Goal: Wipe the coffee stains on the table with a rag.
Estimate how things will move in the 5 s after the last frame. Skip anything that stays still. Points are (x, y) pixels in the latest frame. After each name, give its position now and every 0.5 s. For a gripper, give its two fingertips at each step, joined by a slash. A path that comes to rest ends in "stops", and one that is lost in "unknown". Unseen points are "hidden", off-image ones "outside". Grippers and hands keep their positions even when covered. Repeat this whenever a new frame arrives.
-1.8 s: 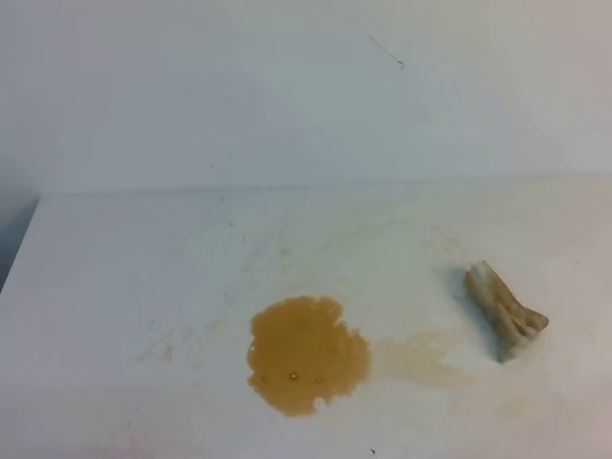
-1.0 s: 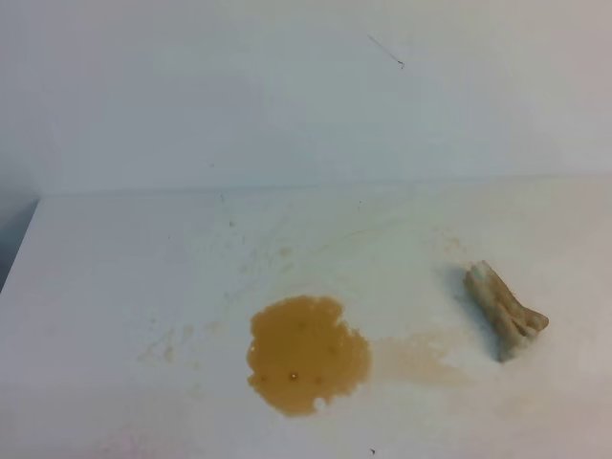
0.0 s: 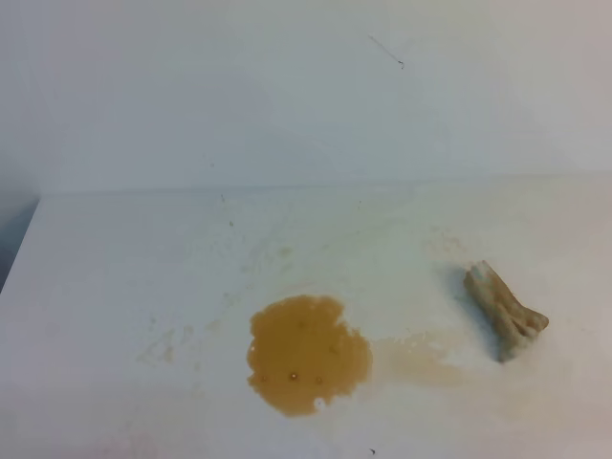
stained folded rag: (504, 311) (504, 311) (504, 311) (504, 311) (504, 311) (504, 311) (504, 308) (469, 291) (379, 310) (307, 350) (262, 365)
robot's right gripper: outside outside outside outside outside (516, 305)/(560, 281) (514, 330)/(538, 316) (490, 308)/(496, 304) (395, 332)/(399, 328) (326, 370)/(330, 366) (268, 358)/(272, 354)

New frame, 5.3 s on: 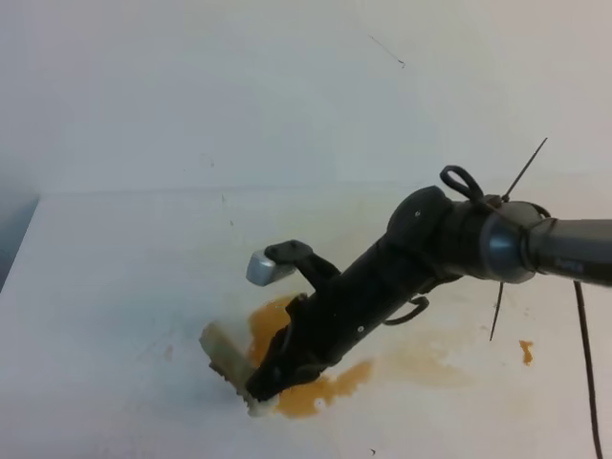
stained folded rag: (239, 369) (262, 324) (298, 289) (338, 256) (340, 295) (269, 355) (240, 375) (257, 403) (373, 363) (403, 349) (433, 334)
robot's right gripper: (255, 384)/(259, 380) (278, 358)/(283, 356) (323, 307)/(327, 306) (356, 286)/(359, 283) (363, 314)/(366, 309) (289, 386)/(292, 380) (251, 401)/(255, 395) (277, 429)/(282, 424) (404, 379)/(410, 376) (462, 308)/(468, 306) (461, 295)/(489, 283)

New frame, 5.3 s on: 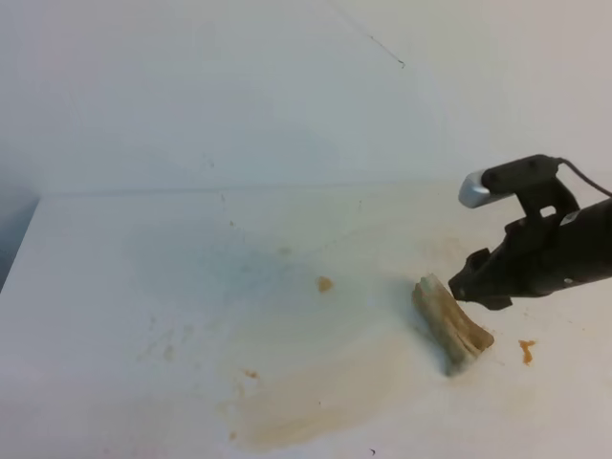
robot's right gripper: (456, 277)/(504, 255) (579, 211)/(594, 200) outside outside outside outside outside outside outside outside outside

